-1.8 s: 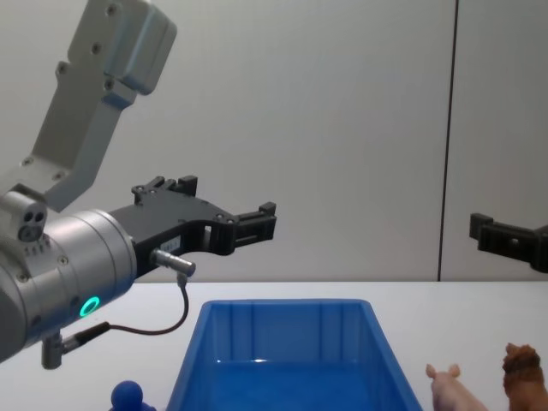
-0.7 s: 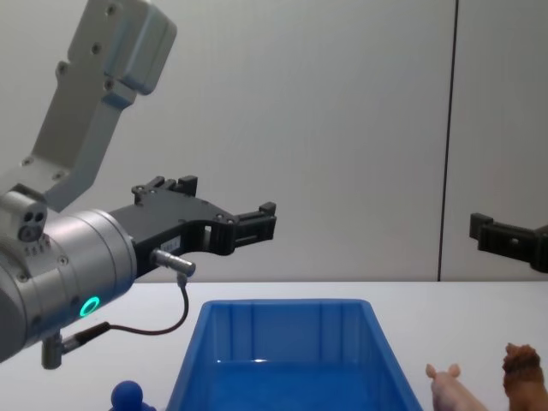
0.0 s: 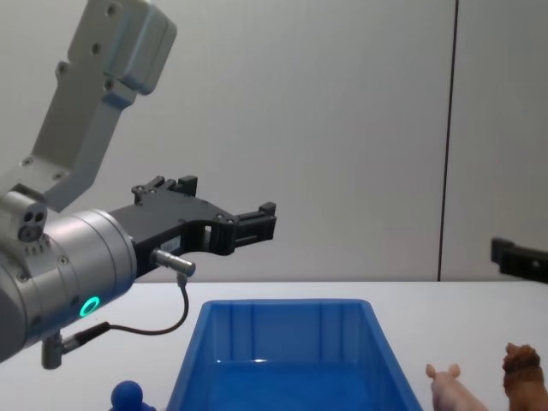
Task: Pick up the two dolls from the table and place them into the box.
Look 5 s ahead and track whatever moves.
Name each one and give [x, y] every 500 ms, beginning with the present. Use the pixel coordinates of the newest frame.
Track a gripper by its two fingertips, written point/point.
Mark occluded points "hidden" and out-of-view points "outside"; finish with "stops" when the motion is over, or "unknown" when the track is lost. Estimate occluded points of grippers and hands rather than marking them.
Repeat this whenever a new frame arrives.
brown toy lion: [528, 388] [528, 388] [528, 388] [528, 388] [528, 388] [528, 382] [495, 323] [410, 282] [297, 337] [245, 396] [245, 403]
right gripper: [497, 249]/[546, 236] [523, 303]/[546, 284] [533, 357]/[546, 332] [518, 398]/[546, 370] [510, 409]/[546, 398] [527, 408]/[546, 396] [492, 346]/[525, 336] [408, 305]/[440, 295] [328, 293]/[371, 277] [315, 297]/[375, 275] [360, 317]/[430, 291]

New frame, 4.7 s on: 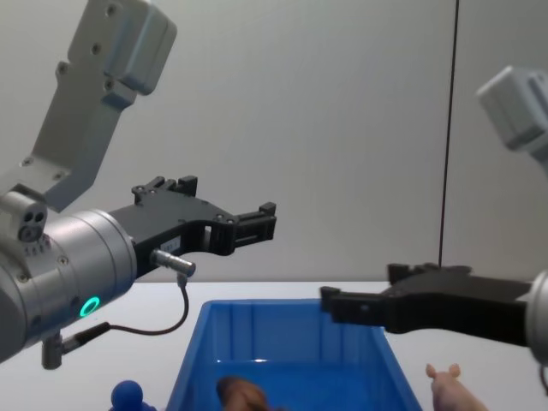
pink toy pig: [456, 397] [456, 397] [456, 397] [458, 398] [460, 398] [460, 386] [447, 346] [383, 301] [296, 379] [282, 380] [282, 380]
right gripper: [326, 298]/[394, 274] [382, 330]/[455, 303] [438, 362]/[515, 331] [445, 381]/[510, 358] [452, 400]/[504, 385] [455, 401]/[497, 390] [442, 364]/[478, 350] [388, 294]/[427, 282] [339, 291]/[393, 275] [340, 296]/[410, 277] [397, 288]/[471, 274]

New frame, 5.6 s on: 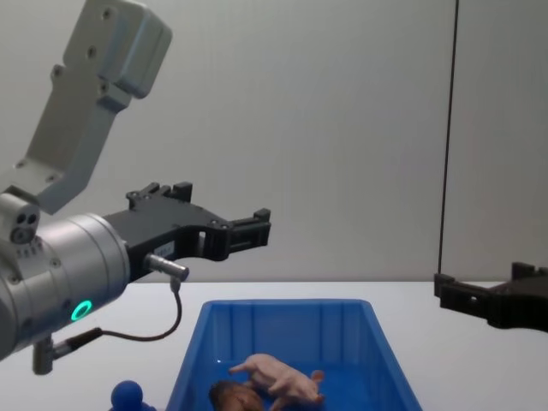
blue toy figure: [131, 406] [131, 406] [131, 406] [131, 406] [131, 406] hidden [137, 407] [140, 409] [126, 357] [209, 372] [292, 386]
left gripper: [186, 191]/[265, 219] [152, 233]/[231, 259] [119, 274]/[197, 299] [89, 315]/[166, 338] [82, 348]/[154, 373] [107, 366]/[158, 387] [129, 384]/[154, 395] [134, 385]/[151, 394] [116, 328]/[129, 335] [165, 272]/[187, 281] [213, 215]/[244, 227]
right gripper: [440, 285]/[518, 272] [445, 285]/[523, 272] [450, 284]/[528, 272] stops

